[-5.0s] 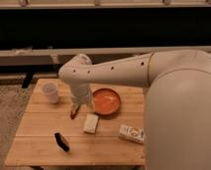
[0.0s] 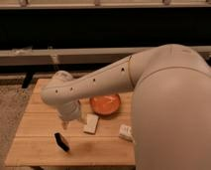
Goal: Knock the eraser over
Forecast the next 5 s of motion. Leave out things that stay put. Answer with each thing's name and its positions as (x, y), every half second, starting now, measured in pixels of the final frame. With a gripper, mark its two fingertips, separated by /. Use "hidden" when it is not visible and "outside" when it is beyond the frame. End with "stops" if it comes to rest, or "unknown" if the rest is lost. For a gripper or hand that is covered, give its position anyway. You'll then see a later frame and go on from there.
robot's right gripper: (66, 127)/(87, 121) (65, 128)/(86, 121) (64, 129)/(85, 122) (64, 129)/(85, 122) (64, 130)/(85, 123) (63, 131)/(84, 123) (63, 132)/(84, 123) (63, 132)/(84, 123) (62, 135)/(82, 125) (62, 136)/(82, 126) (61, 137)/(81, 126)

